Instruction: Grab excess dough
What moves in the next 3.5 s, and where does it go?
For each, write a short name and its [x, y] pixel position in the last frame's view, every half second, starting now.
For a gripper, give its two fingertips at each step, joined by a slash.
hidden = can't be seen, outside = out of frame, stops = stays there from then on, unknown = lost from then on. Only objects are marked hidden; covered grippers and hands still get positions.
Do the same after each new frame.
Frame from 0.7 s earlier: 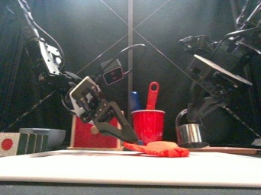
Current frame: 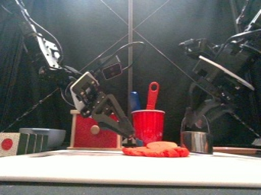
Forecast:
left gripper: [130, 138]/[135, 135] [135, 139]/[136, 139] [141, 140]/[136, 142] [145, 142]/[136, 145] [147, 147]/[133, 147] [150, 149]/[136, 148] [152, 149]/[139, 148] [148, 149]/[138, 149]
right gripper: [188, 125]/[199, 127] [186, 121]/[196, 122] [184, 116]/[193, 117] [182, 113]/[191, 113] stops

